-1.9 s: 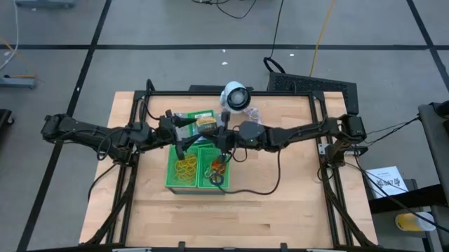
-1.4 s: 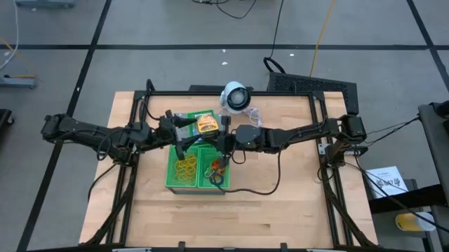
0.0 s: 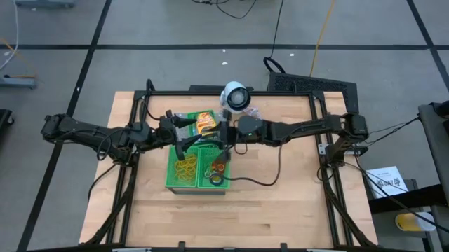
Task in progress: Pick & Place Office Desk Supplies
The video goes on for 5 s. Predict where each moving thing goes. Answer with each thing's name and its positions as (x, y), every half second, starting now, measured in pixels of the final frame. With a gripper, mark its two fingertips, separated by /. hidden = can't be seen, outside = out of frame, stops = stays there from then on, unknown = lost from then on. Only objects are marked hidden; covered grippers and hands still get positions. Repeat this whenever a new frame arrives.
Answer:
robot's left gripper: (197, 121)/(202, 135) (175, 121)/(178, 136) (170, 122)/(175, 136) (164, 121)/(168, 134) (164, 124)/(168, 137) (167, 128)/(172, 139) (170, 138)/(170, 153) (166, 129)/(170, 143) stops
robot's right gripper: (204, 139)/(204, 132) (243, 130)/(244, 121) (275, 141)/(276, 133) (283, 142)/(283, 135) (281, 144)/(282, 137) stops

